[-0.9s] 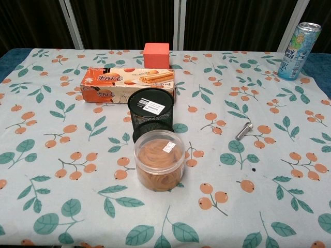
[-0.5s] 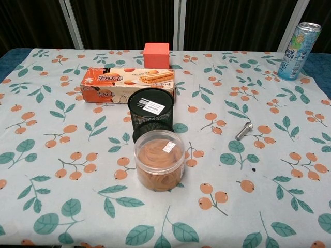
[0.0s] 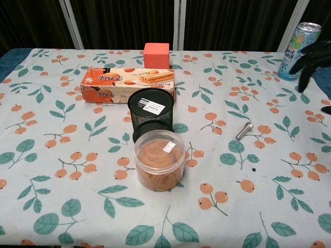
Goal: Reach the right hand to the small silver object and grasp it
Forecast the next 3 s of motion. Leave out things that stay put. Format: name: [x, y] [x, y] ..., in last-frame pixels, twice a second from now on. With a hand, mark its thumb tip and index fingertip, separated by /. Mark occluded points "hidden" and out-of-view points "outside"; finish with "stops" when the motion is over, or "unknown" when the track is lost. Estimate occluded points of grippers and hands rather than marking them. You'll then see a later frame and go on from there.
small silver bolt: [245, 131] [245, 131] [245, 131] [245, 129] [247, 124] stops
five-fingered robot hand: [322, 109]/[300, 90] [260, 127]/[244, 117] [248, 136]/[235, 128] [244, 137]/[236, 132] [251, 124]/[246, 119] [253, 124]/[246, 116] [253, 122]/[238, 112]

